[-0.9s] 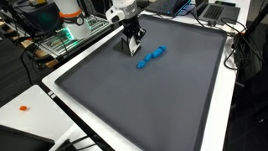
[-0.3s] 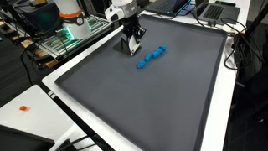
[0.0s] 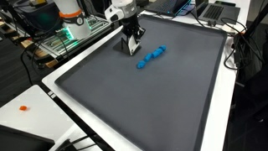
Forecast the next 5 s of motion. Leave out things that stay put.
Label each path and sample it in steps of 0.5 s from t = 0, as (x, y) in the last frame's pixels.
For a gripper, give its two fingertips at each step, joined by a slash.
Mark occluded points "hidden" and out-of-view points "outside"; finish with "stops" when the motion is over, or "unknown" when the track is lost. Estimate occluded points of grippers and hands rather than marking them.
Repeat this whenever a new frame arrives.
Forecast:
gripper: (136, 43)/(137, 43) (136, 43)/(136, 43) (136, 43)/(136, 43) (136, 44)/(137, 44) (137, 44)/(137, 44) (134, 43)/(140, 45) (131, 41)/(145, 42) (131, 40)/(146, 41) (129, 39)/(145, 39) (127, 35)/(143, 35) (130, 31)/(148, 26)

